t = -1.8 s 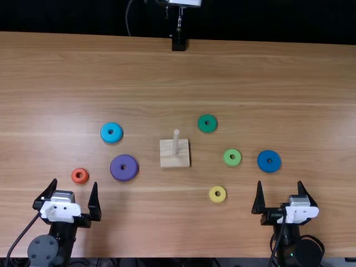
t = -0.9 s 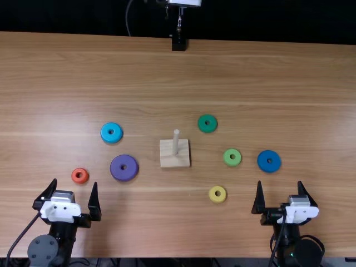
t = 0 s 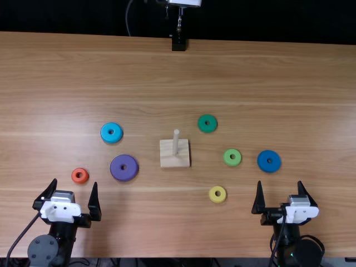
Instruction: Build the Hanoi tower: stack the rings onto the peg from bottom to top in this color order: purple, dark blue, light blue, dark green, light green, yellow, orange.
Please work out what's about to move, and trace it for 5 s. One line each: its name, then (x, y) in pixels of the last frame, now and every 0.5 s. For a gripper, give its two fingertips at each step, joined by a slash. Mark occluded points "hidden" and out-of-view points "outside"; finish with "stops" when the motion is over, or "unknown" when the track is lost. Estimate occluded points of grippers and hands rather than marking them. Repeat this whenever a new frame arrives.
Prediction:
robot's left gripper: (58, 179)/(96, 183) (48, 157)/(90, 162) (43, 129)/(89, 134) (76, 139)/(114, 146) (104, 150)/(137, 160) (109, 160)/(140, 170) (110, 164)/(140, 174) (110, 165)/(140, 175) (115, 152)/(145, 162) (114, 155)/(144, 165) (112, 162)/(142, 171)

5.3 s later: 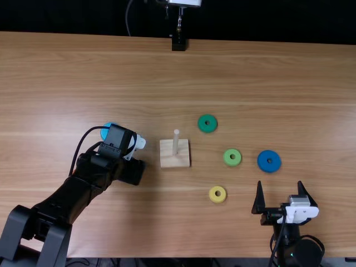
purple ring: hidden (123, 158) (123, 139) (145, 132) (160, 131) (168, 132) (172, 132) (176, 131) (175, 139) (174, 147) (175, 151)
robot's left gripper: (114, 162)/(139, 171) (114, 152)/(140, 162) (114, 131)/(142, 142) (135, 121)/(163, 135) (154, 120)/(182, 135) (157, 120)/(185, 135) (163, 120)/(190, 136) (168, 120)/(194, 136) (167, 120)/(194, 137) (157, 123)/(188, 139) (142, 80)/(179, 96)

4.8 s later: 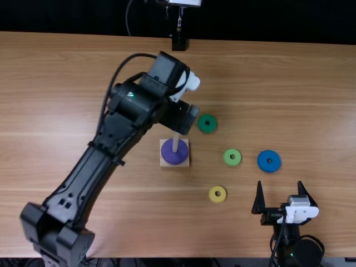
robot's left gripper: (157, 102)/(190, 118) (100, 89)/(140, 100) (46, 147)/(88, 148) (53, 175)/(91, 176) (56, 176)/(94, 179) stops
robot's right gripper: (260, 181)/(298, 180) (260, 181)/(298, 180) (260, 181)/(298, 180) (260, 181)/(298, 180) (260, 181)/(298, 180) (260, 181)/(298, 180) (260, 181)/(298, 180) (260, 181)/(298, 180) (260, 181)/(298, 180) (278, 177)/(321, 180) (290, 154)/(337, 157)

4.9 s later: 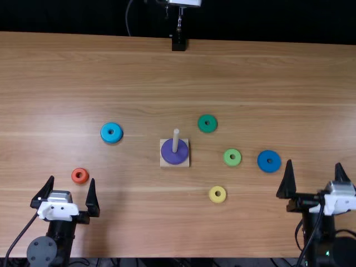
robot's right gripper: (290, 160)/(337, 162) (281, 130)/(323, 131) (264, 131)/(300, 131) (257, 136)/(291, 136) (252, 150)/(284, 150) (251, 152)/(282, 152) (249, 157)/(280, 157) (254, 157)/(276, 156) (255, 148)/(279, 148) (243, 136)/(267, 132) (205, 132)/(228, 121)

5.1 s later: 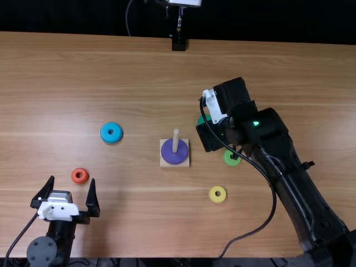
dark blue ring: hidden (188, 122) (183, 122) (178, 125) (176, 126) (175, 127) hidden hidden hidden hidden hidden
robot's right gripper: (200, 134)/(224, 122) (175, 127)/(199, 112) (168, 127)/(192, 113) (163, 129)/(187, 115) (160, 131)/(184, 117) (158, 132)/(181, 119) (158, 133)/(181, 120) (158, 133)/(181, 120) (159, 133)/(182, 120) (159, 139)/(187, 123) (152, 122)/(184, 103)

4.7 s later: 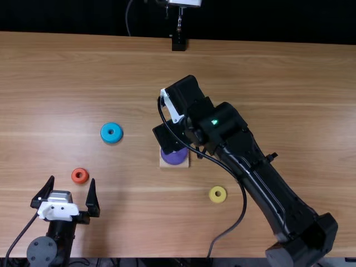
dark blue ring: hidden hidden (174, 130) (174, 134) (174, 149) stops
robot's right gripper: (158, 137)/(187, 120) (155, 123)/(184, 107) (168, 122)/(177, 117) (177, 132)/(179, 131) (178, 133)/(179, 132) (173, 128)/(194, 117) (190, 115)/(223, 102) (257, 106)/(298, 105) (270, 166)/(310, 169) (265, 176)/(303, 178) (262, 179)/(300, 180)

